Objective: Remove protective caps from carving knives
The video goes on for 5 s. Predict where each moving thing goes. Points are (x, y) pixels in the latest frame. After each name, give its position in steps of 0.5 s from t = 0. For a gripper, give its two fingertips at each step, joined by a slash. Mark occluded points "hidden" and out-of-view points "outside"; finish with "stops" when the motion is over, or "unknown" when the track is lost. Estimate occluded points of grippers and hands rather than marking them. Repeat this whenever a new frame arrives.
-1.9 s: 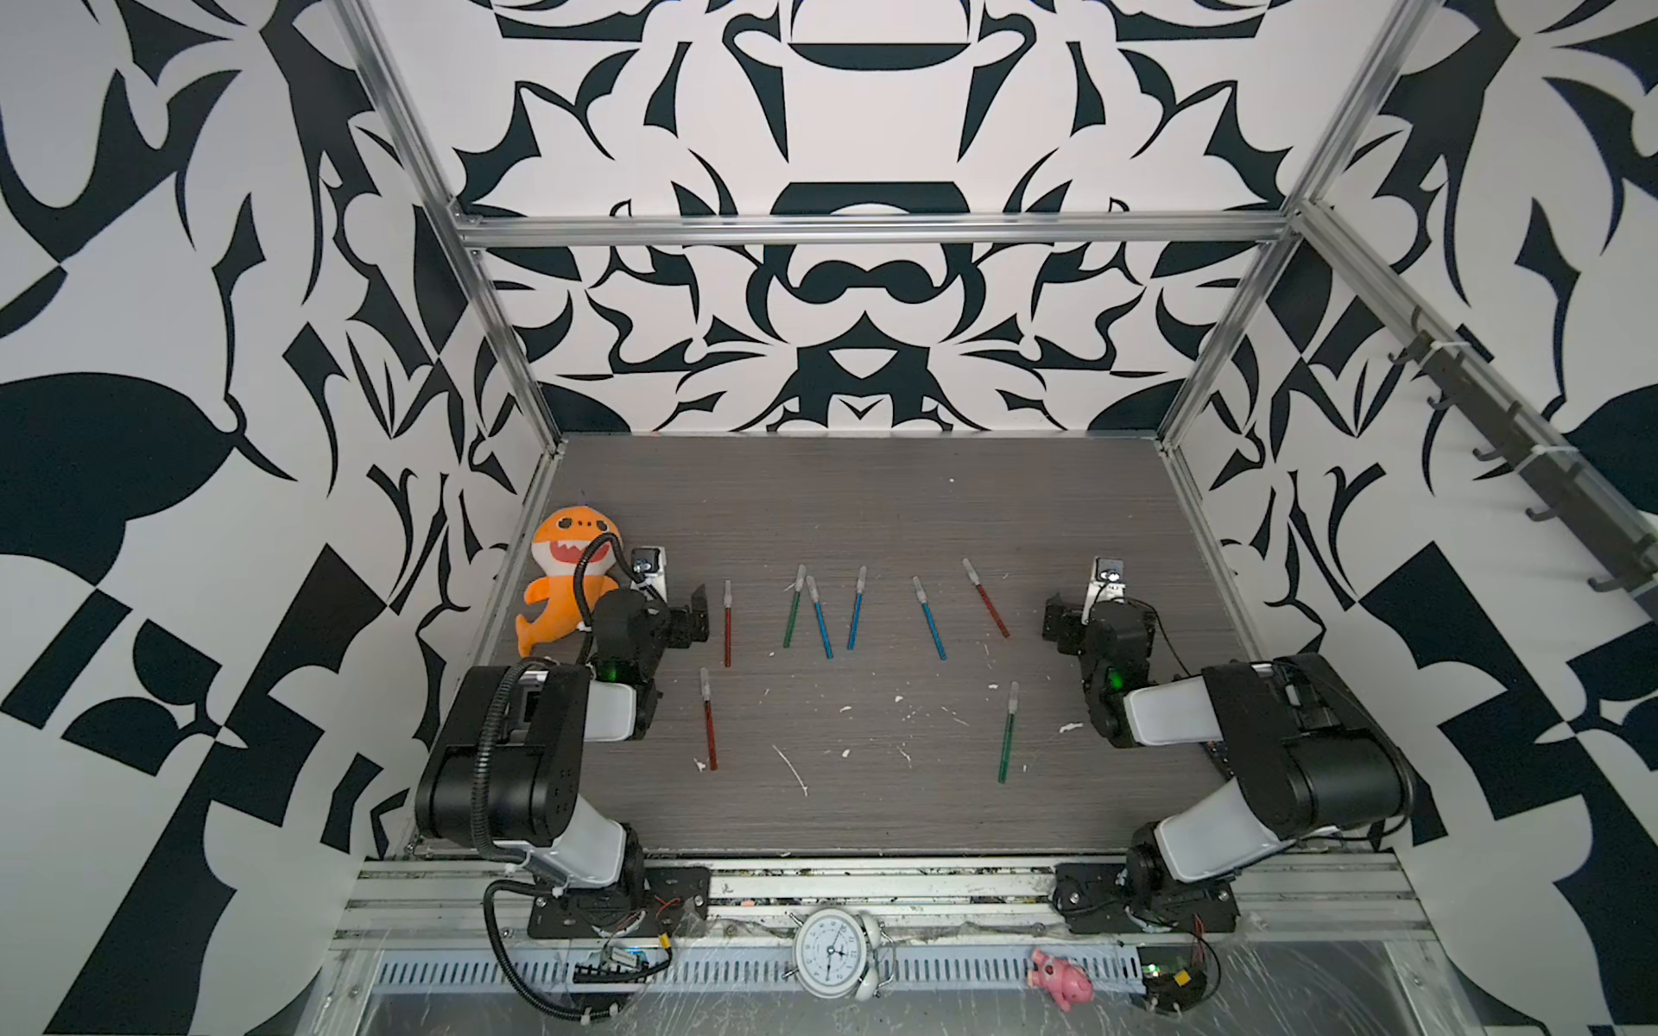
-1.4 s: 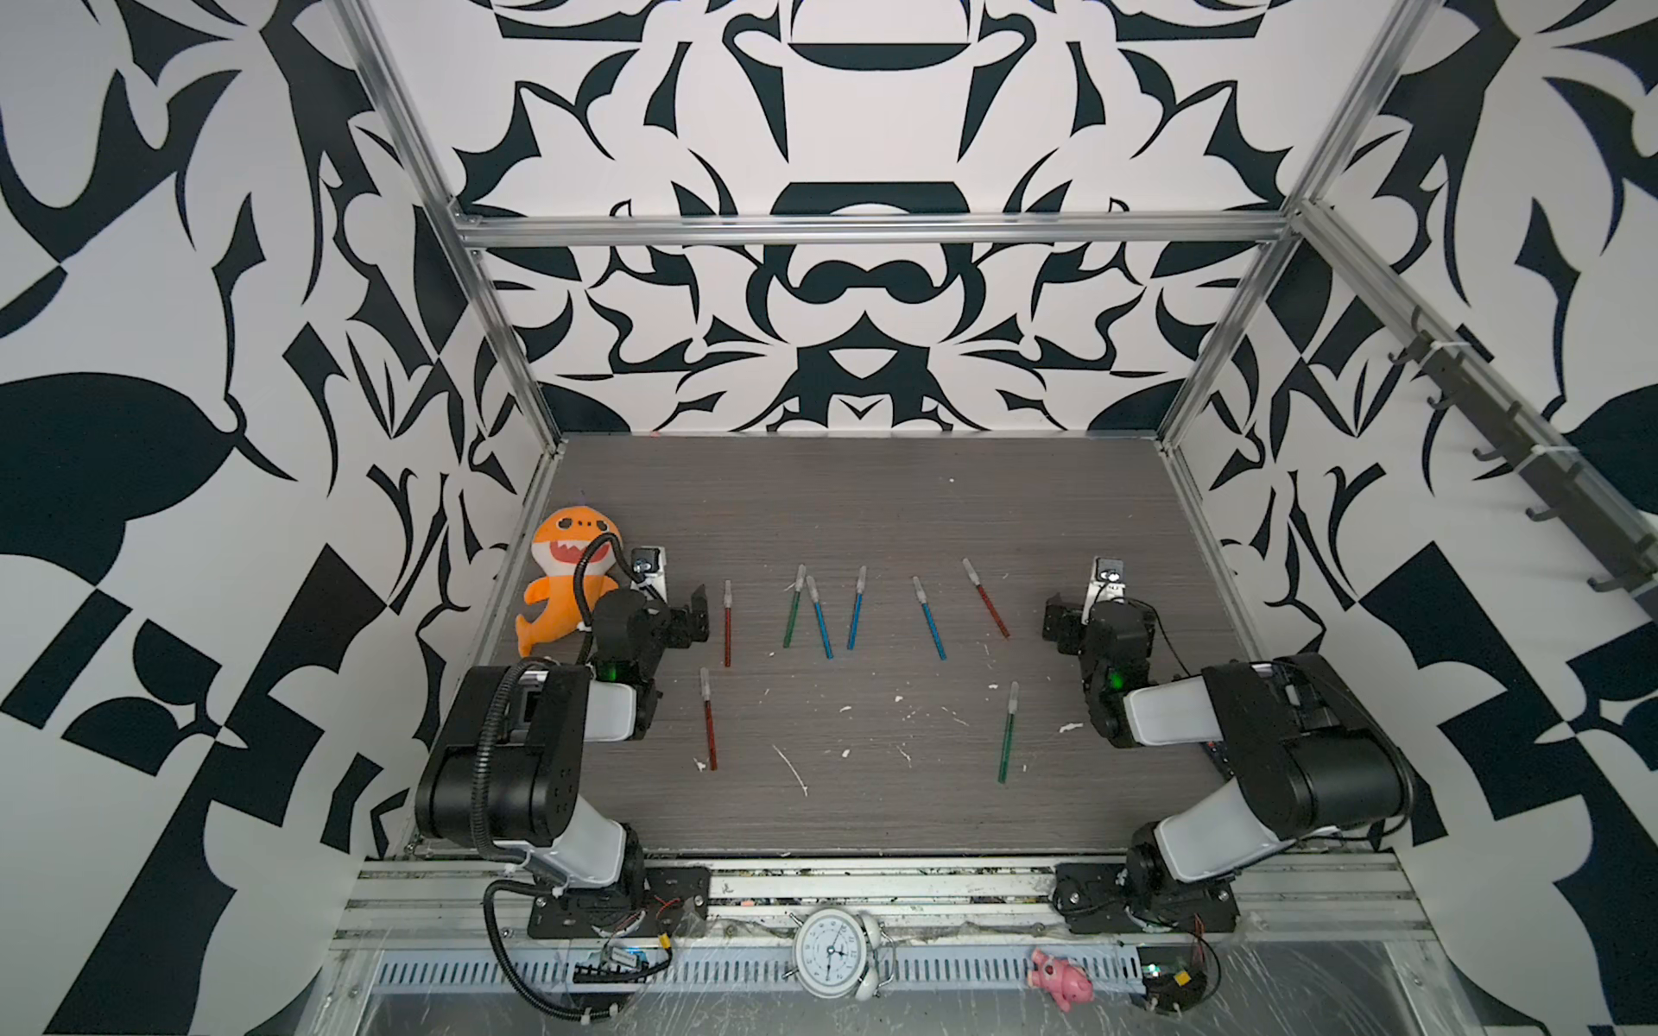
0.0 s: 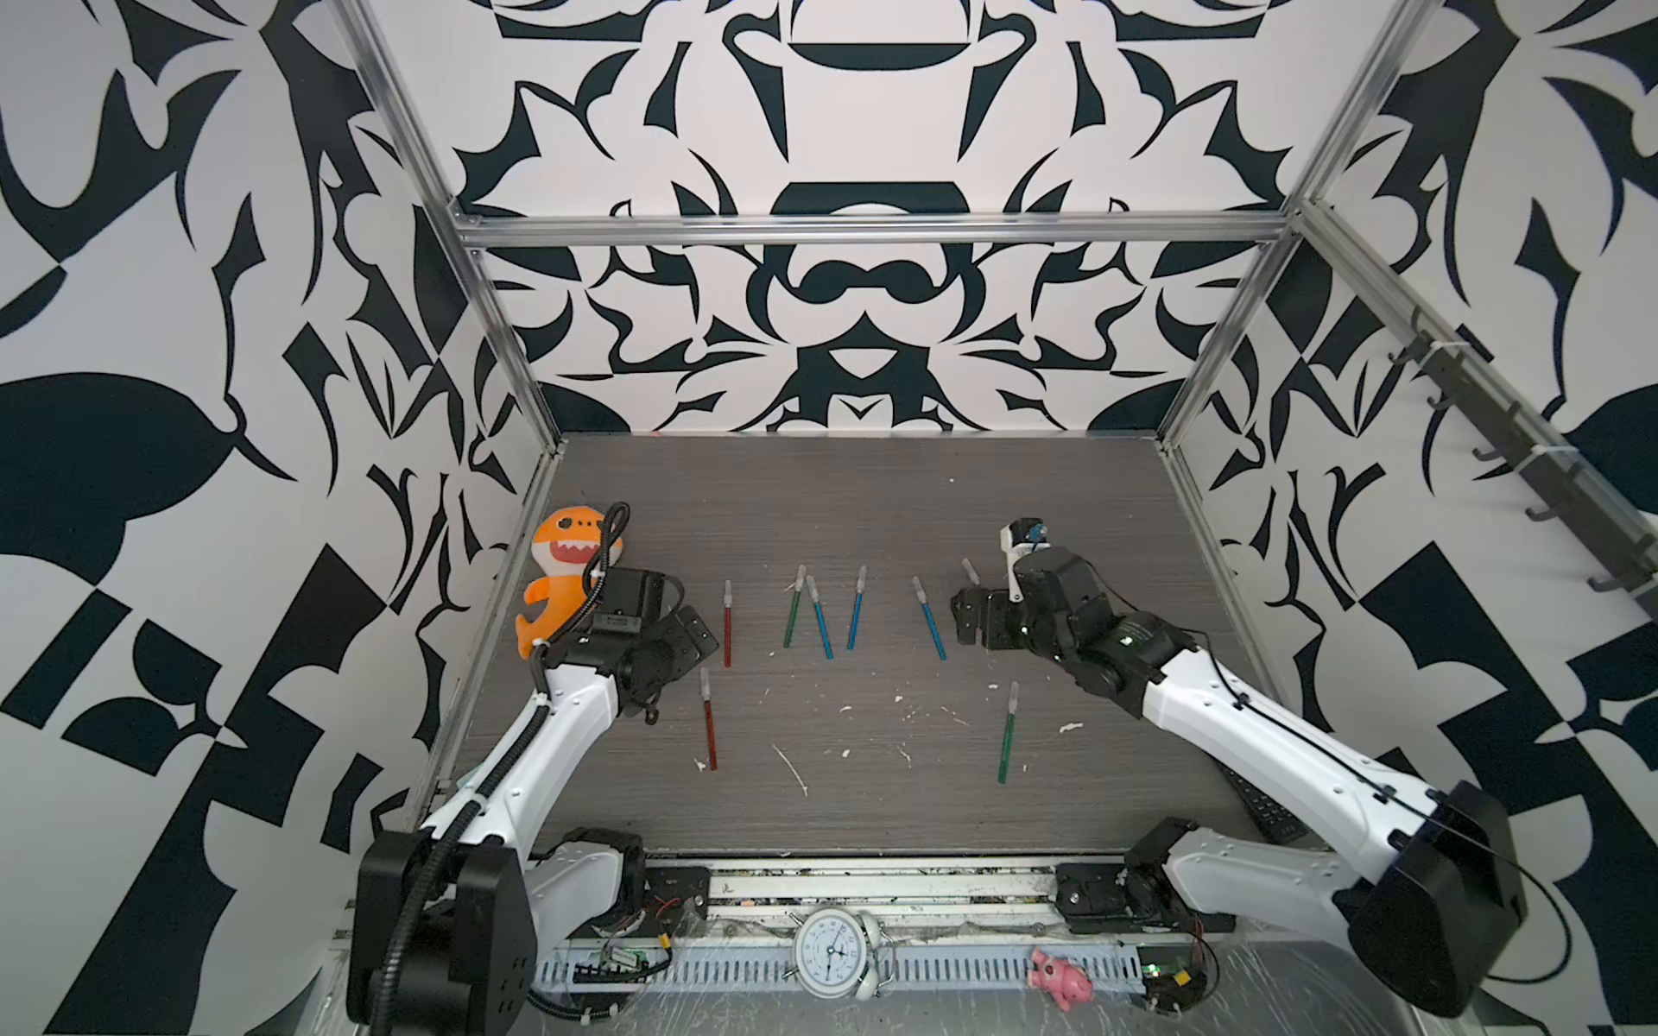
red carving knife: (710, 723) (710, 723) (710, 723) (708, 723) (705, 723) (724, 712) (748, 699) (772, 686) (782, 685) (787, 688) (796, 692)
left gripper: (689, 611)/(718, 647) (700, 630)/(725, 664) (703, 653)/(730, 679) (702, 670)/(722, 681) (700, 675)/(716, 681) (717, 670)/(732, 673) (738, 664)/(752, 663) (760, 657)/(773, 652) stops
right gripper: (953, 596)/(961, 640) (929, 627)/(939, 671) (914, 647)/(926, 692) (899, 660)/(912, 704) (882, 673)/(897, 720) (853, 689)/(872, 732) (821, 706)/(846, 744) (789, 722)/(819, 756) (784, 715)/(811, 743) (786, 702)/(808, 724) (792, 696)/(807, 709)

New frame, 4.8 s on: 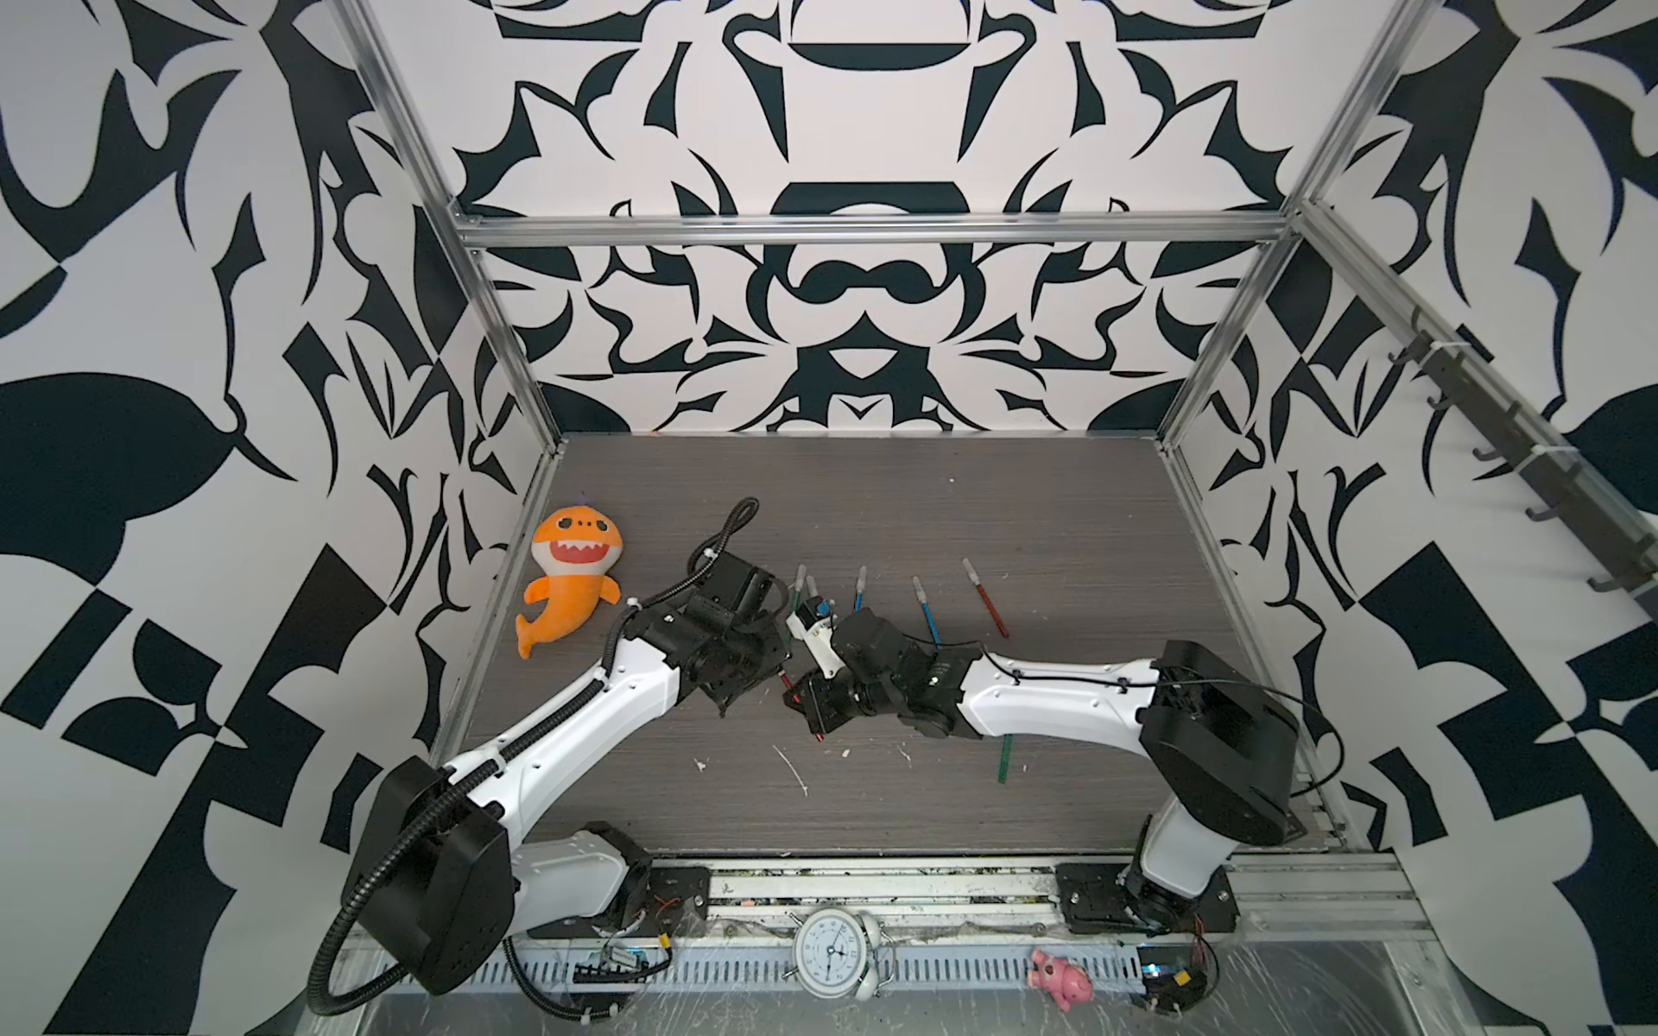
red carving knife: (790, 689) (812, 702) (841, 706) (876, 666) (894, 642) (868, 614) (803, 587) (770, 579) (762, 576) stops
left gripper: (772, 658)/(785, 650) (760, 636)/(773, 629) (742, 608)/(754, 603) (716, 582)/(726, 577) (716, 567)/(727, 562) (709, 552)/(719, 547) (684, 584)/(694, 579) (675, 609)/(685, 603) (679, 609)/(689, 603) stops
right gripper: (788, 694)/(806, 712) (806, 703)/(819, 715) (832, 706)/(842, 716) (871, 677)/(881, 685) (888, 653)/(898, 660) (858, 614)/(869, 622) (790, 584)/(801, 591) (758, 579)/(771, 584) (752, 575)/(765, 580) (746, 570)/(762, 582) (778, 508)/(793, 537)

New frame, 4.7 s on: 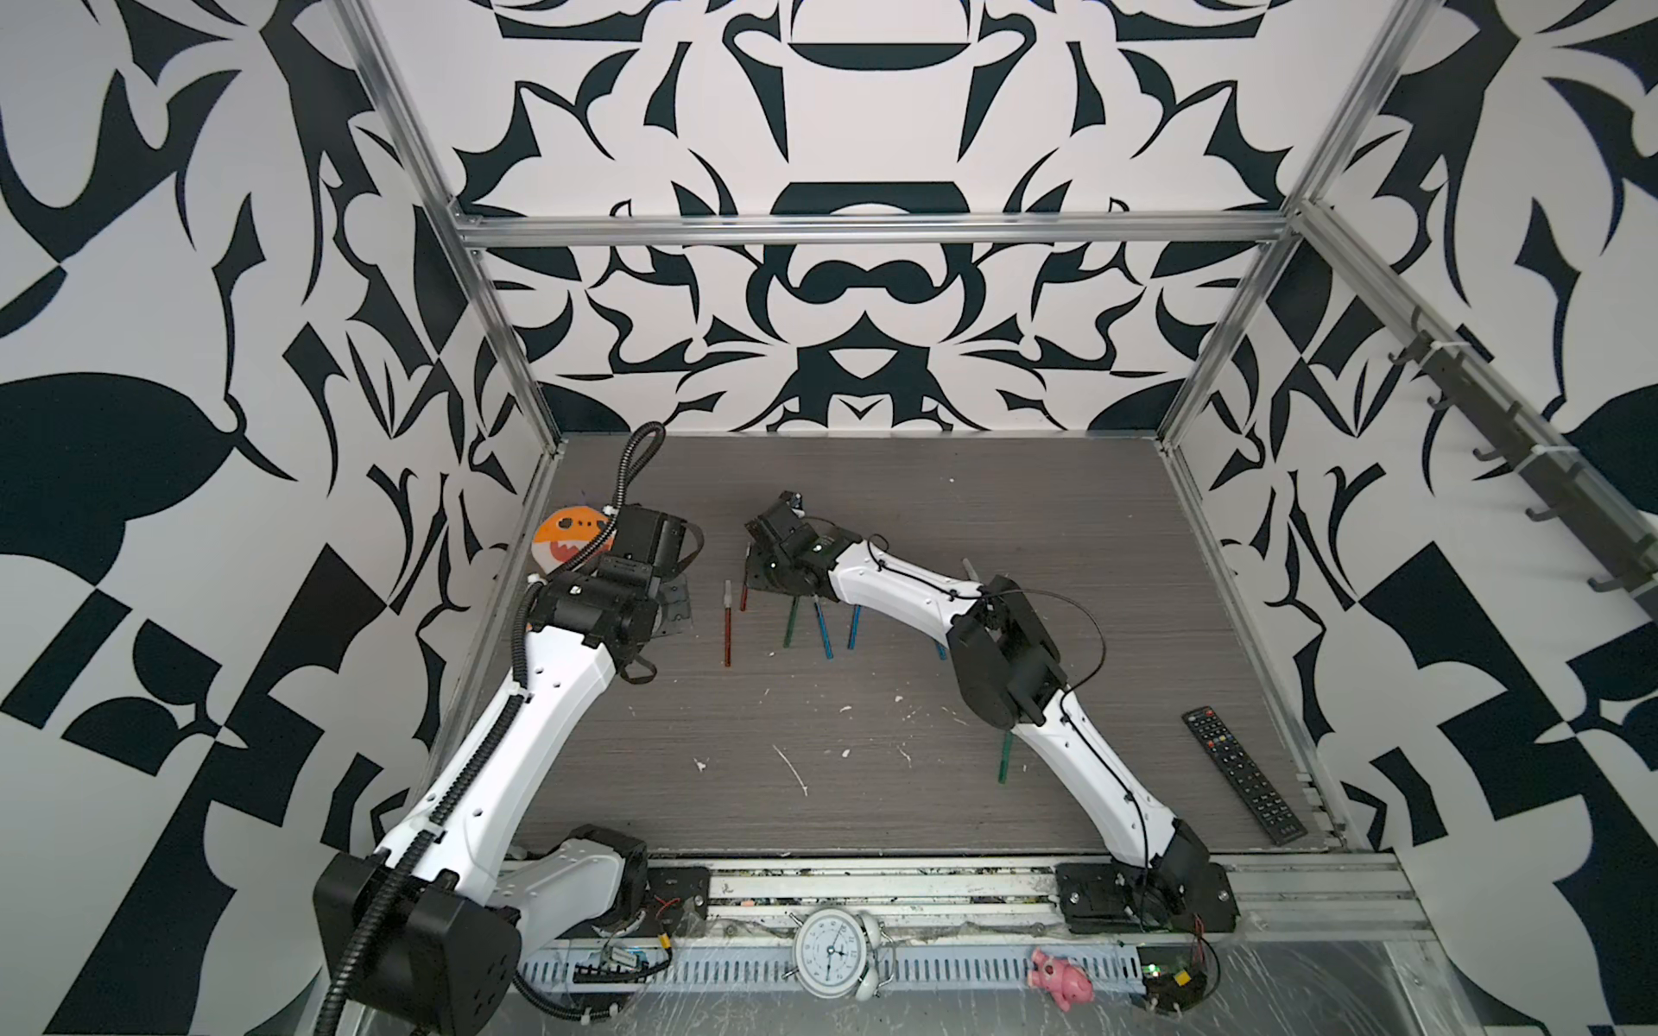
left gripper: (679, 609)/(689, 603) (694, 606)/(704, 601) (782, 558)/(792, 553) (892, 534)/(903, 531) (917, 544)/(930, 541) (909, 552)/(925, 549) (904, 554)/(927, 549) (873, 560)/(897, 559) (795, 594)/(816, 610) (733, 619)/(751, 650) (728, 622)/(751, 635)
right gripper: (743, 567)/(762, 583) (802, 468)/(813, 507) (950, 521)/(950, 567) (1038, 593)/(1038, 643) (1044, 627)/(1047, 679) (1036, 637)/(1044, 689) (1031, 642)/(1042, 694) (1018, 643)/(1029, 694) (992, 646)/(1004, 692) (969, 647)/(982, 692) (958, 655)/(974, 697)

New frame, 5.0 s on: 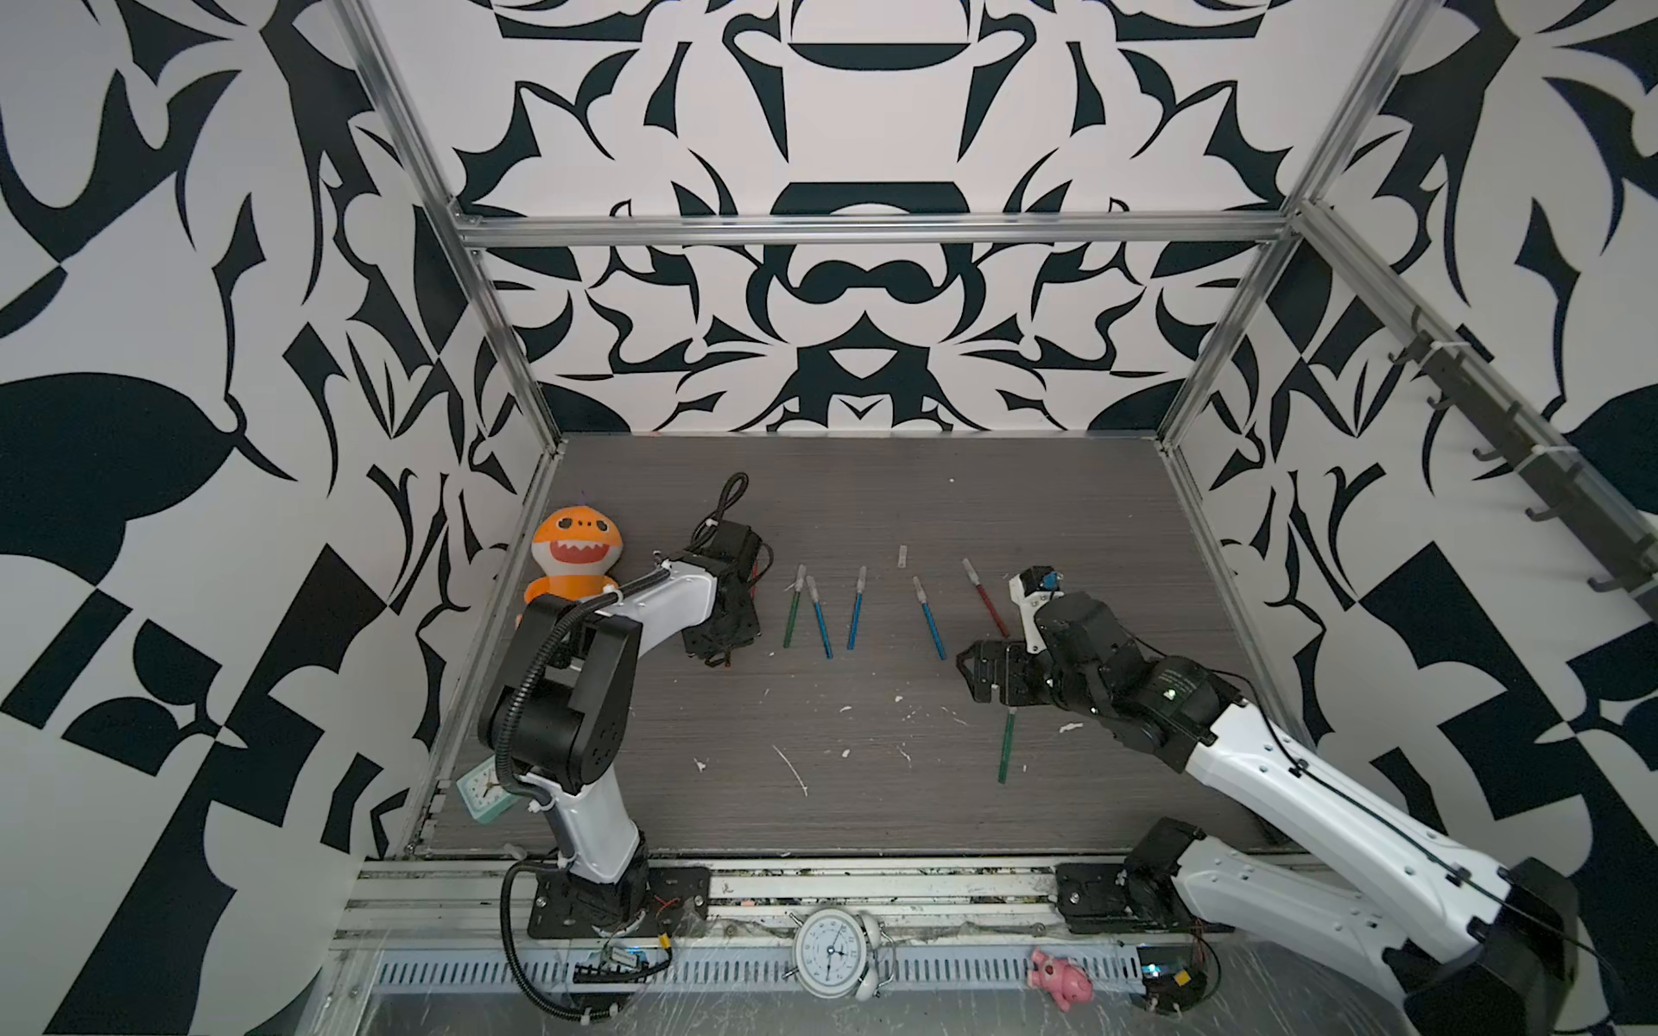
red carving knife: (728, 627) (731, 624) (741, 632) (786, 644) (832, 655) (836, 658) (844, 658) stops
left gripper: (728, 622)/(751, 635) (733, 624)/(746, 629) (743, 632)/(756, 637) (784, 651)/(797, 657) (824, 671)/(837, 676) (829, 673)/(842, 678) (836, 676)/(847, 679) (837, 676)/(847, 679) (837, 673)/(847, 676) (839, 668)/(850, 671) (839, 660)/(852, 663)
right gripper: (958, 655)/(974, 697) (953, 655)/(971, 697) (933, 658)/(951, 697) (893, 633)/(913, 666) (852, 609)/(876, 635) (845, 609)/(868, 635) (847, 616)/(868, 639) (845, 622)/(860, 640) (842, 627)/(852, 637) (842, 622)/(852, 632) (847, 611)/(858, 622)

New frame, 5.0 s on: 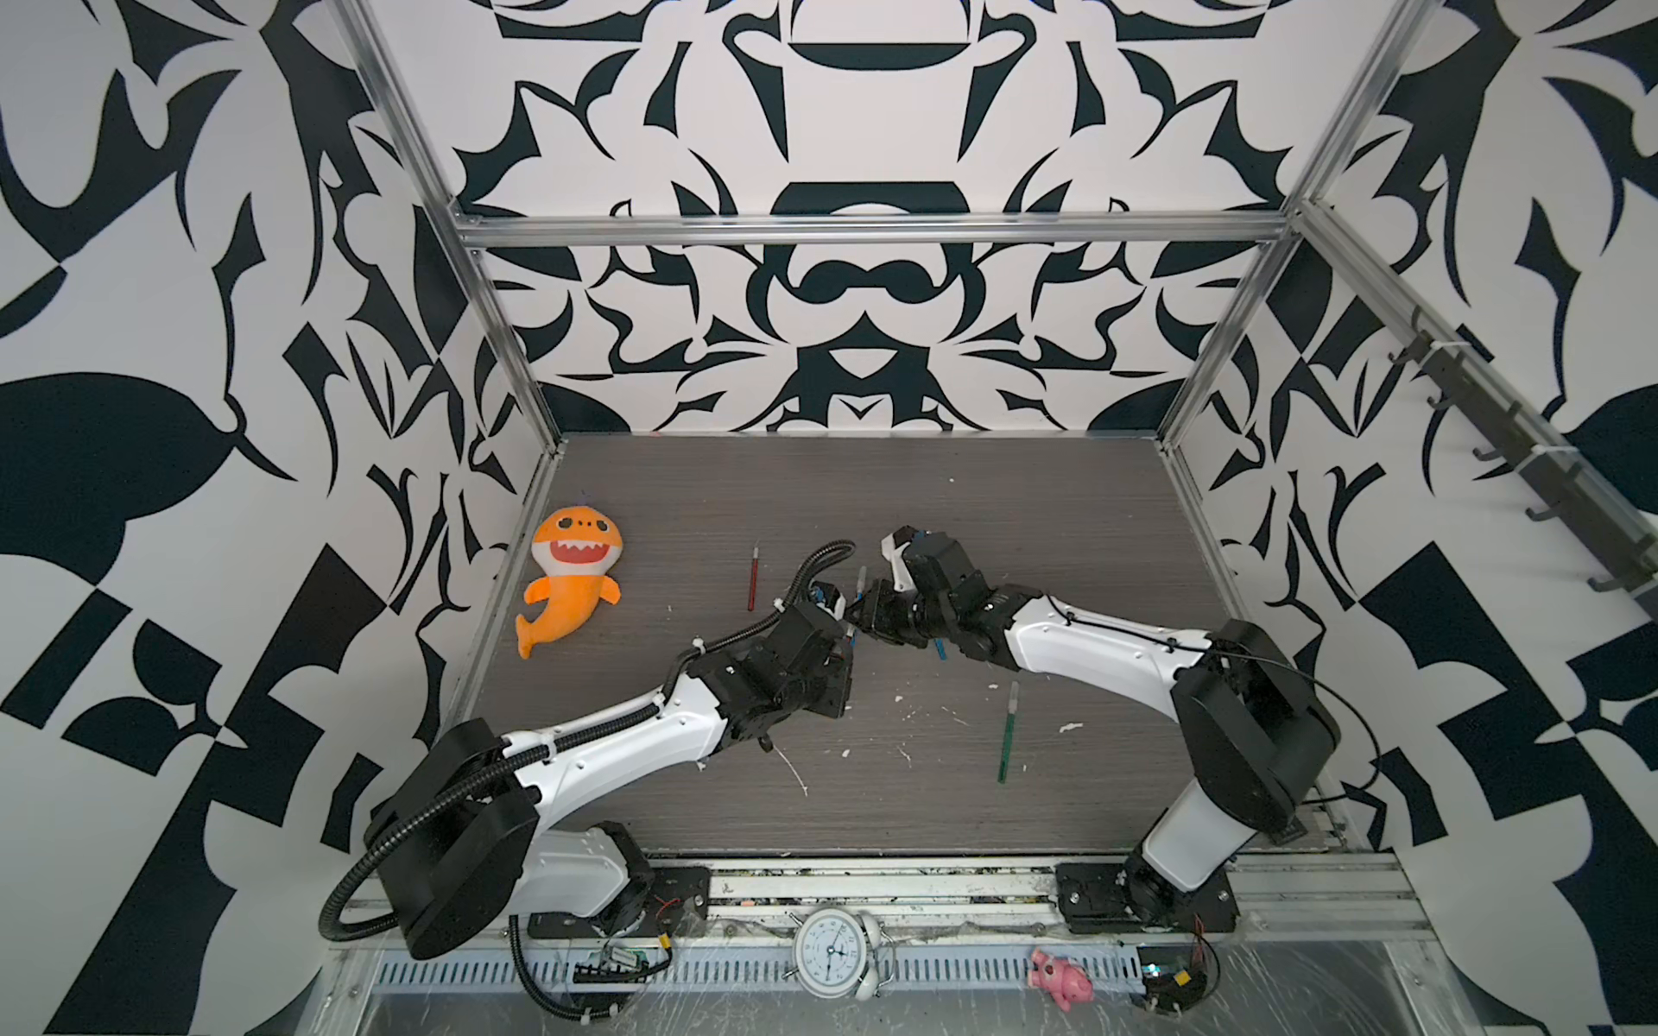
red carving knife: (845, 645) (845, 653) hidden hidden hidden (733, 575) stops
left gripper: (839, 660)/(852, 663) (839, 671)/(850, 673) (775, 600)/(787, 600) (747, 573)/(760, 573) (741, 572)/(754, 572) (739, 572)/(752, 572) (737, 571)/(753, 574) (733, 564)/(757, 575) (746, 524)/(759, 552) (751, 500)/(754, 544) (743, 556)/(746, 601)
right gripper: (847, 611)/(858, 622) (870, 570)/(881, 580) (905, 572)/(913, 582) (926, 593)/(934, 603) (930, 602)/(938, 613) (930, 603)/(938, 614) (930, 603)/(938, 614) (930, 603)/(938, 614) (925, 597)/(933, 608) (922, 572)/(930, 583) (921, 558)/(928, 567)

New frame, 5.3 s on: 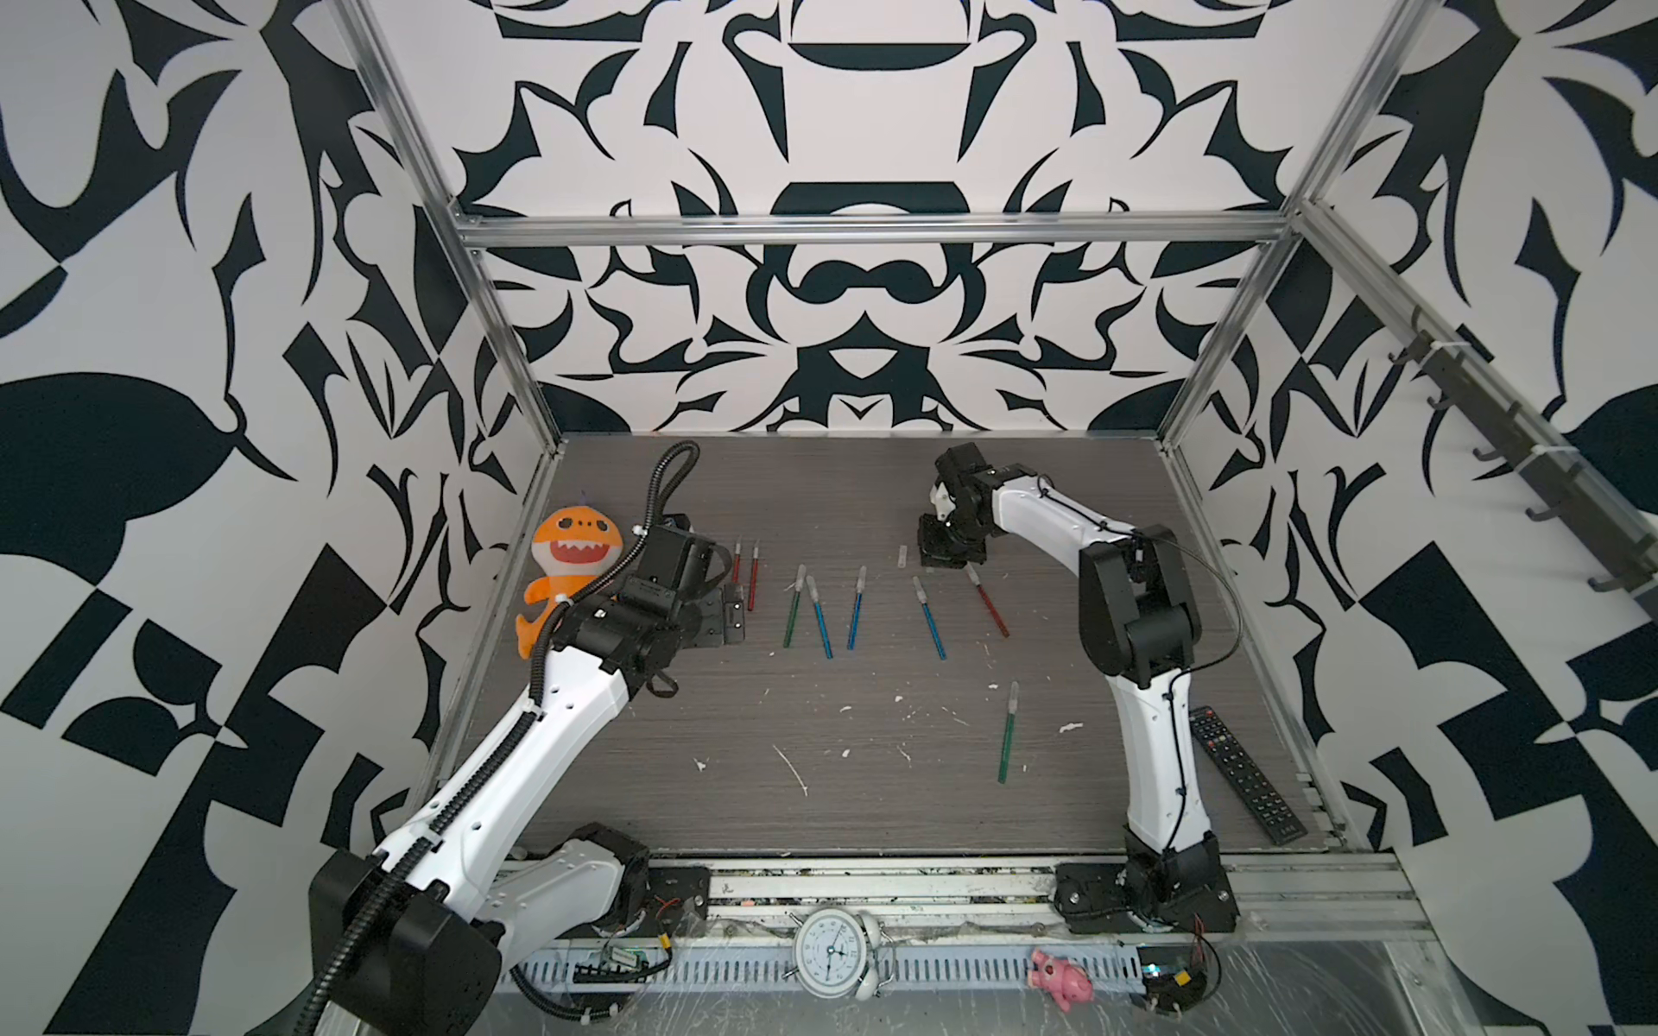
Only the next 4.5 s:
left gripper: (738, 593)/(741, 640) (740, 595)/(742, 641) (741, 598)/(743, 642) (744, 600)/(745, 644) (765, 604)/(763, 650) (794, 608)/(791, 653) (807, 609)/(804, 647) (802, 607)/(809, 635) stops
right gripper: (920, 549)/(927, 557) (912, 545)/(921, 553) (907, 544)/(917, 552) (905, 535)/(919, 548) (902, 507)/(909, 529) (903, 538)/(913, 571) (928, 594)/(945, 635) (940, 618)/(960, 663) stops

